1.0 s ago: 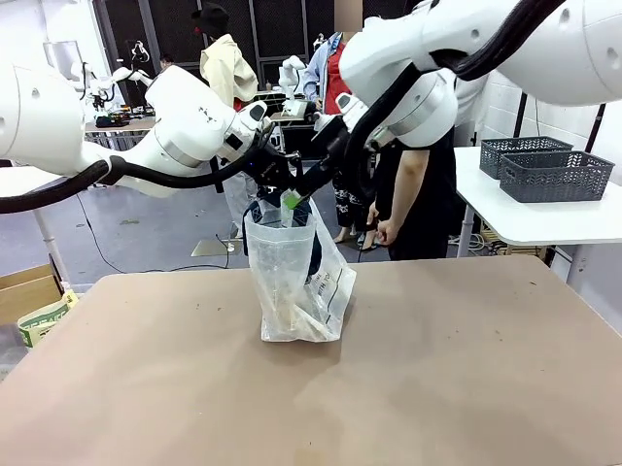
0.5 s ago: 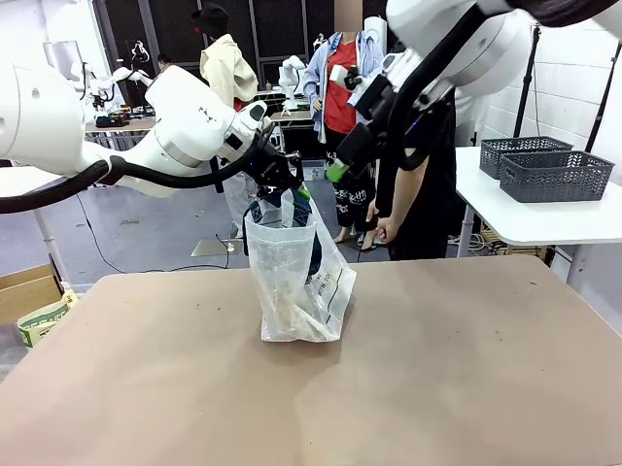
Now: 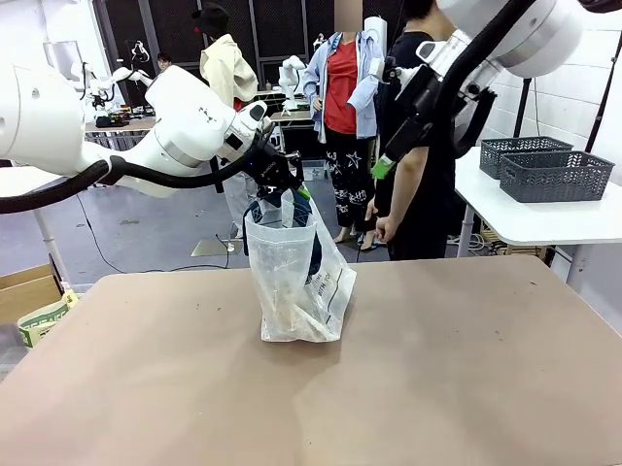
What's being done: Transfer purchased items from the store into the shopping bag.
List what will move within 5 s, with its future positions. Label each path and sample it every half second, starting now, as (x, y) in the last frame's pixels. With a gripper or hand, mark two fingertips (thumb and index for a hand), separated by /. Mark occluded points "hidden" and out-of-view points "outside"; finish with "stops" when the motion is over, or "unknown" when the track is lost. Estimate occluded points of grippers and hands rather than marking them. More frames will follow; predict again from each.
translucent white shopping bag with navy handles: (297, 269) (297, 269) (261, 254) (224, 239) (175, 229) (137, 234) (95, 249) (86, 266) (78, 271) stops
hand on the right: (377, 234)/(377, 238) (373, 230)/(374, 235) (373, 229)/(374, 234) (373, 227)/(374, 232) (373, 225)/(374, 230) (372, 223)/(373, 228) (369, 218)/(372, 224) (367, 215)/(371, 220) (367, 218)/(372, 223) stops
robot's left gripper: (309, 199)/(309, 199) (309, 199)/(309, 199) (309, 198)/(309, 199) (281, 174)/(281, 174) (217, 167)/(216, 167) (158, 160)/(158, 160) (121, 177)/(120, 177) (98, 196)/(97, 196) (86, 201)/(85, 201) (81, 202)/(80, 202) (89, 203)/(88, 203)

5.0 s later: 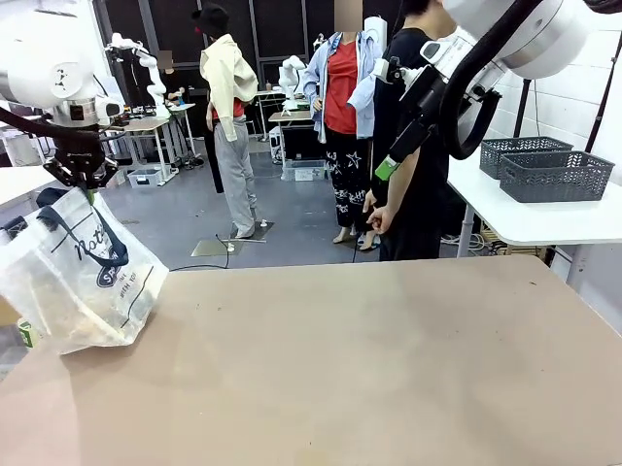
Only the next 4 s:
robot's left gripper: (89, 203)/(88, 203) (87, 204)/(86, 204) (88, 204)/(85, 204) (99, 207)/(73, 206) (106, 188)/(59, 186) (118, 176)/(72, 176) (119, 172)/(74, 173) (123, 172)/(79, 174) (147, 162)/(113, 170)

